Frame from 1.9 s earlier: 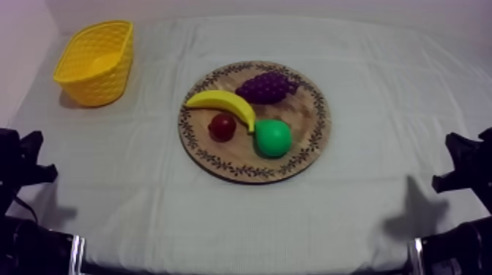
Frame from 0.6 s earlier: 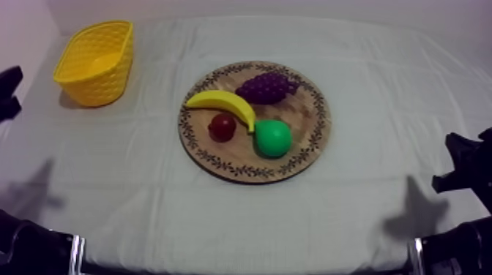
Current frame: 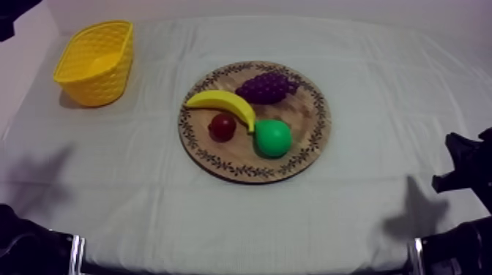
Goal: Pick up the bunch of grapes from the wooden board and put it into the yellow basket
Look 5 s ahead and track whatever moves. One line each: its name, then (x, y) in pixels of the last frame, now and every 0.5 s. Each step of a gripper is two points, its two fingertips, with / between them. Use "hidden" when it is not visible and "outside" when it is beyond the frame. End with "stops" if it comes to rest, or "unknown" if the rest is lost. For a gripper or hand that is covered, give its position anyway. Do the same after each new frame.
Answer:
robot's left gripper: (32, 1)/(32, 1) (101, 21)/(101, 21) (154, 1)/(154, 1) (202, 7)/(202, 7) (238, 2)/(238, 2) outside (214, 9)/(245, 36) (214, 18)/(248, 52) (229, 47)/(260, 80) (242, 62)/(270, 92) (247, 75)/(273, 104)

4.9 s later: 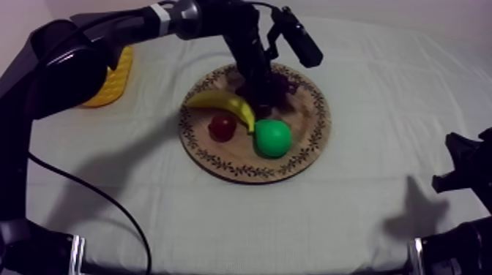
purple bunch of grapes: (266, 88) (266, 88) (269, 81) (264, 68) (249, 51) (180, 47) (107, 48) (73, 49) (61, 51) (80, 35) (85, 38)
robot's left gripper: (247, 73)/(273, 103) (247, 78)/(272, 104) (251, 80)/(270, 99) (246, 68)/(269, 87) (229, 57)/(262, 73) (163, 51)/(201, 53) (84, 66)/(116, 60) (35, 71)/(65, 61) (45, 58)/(75, 52) (66, 40)/(94, 35) (74, 28)/(100, 22)

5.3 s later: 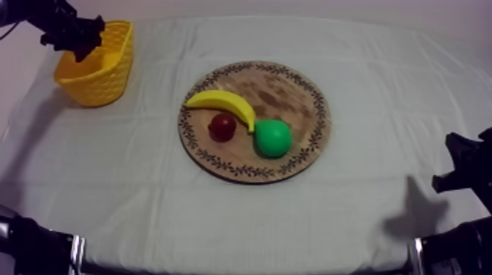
purple bunch of grapes: (88, 41) (89, 45) (107, 61) stops
robot's left gripper: (75, 45)/(101, 39) (73, 45)/(102, 39) (67, 42)/(105, 34) (69, 49)/(94, 44) (52, 72)/(58, 71) (41, 108)/(41, 108) (33, 121)/(33, 121) (32, 132)/(32, 132) (36, 135)/(36, 135) (38, 136)/(38, 136) (40, 136)/(40, 136)

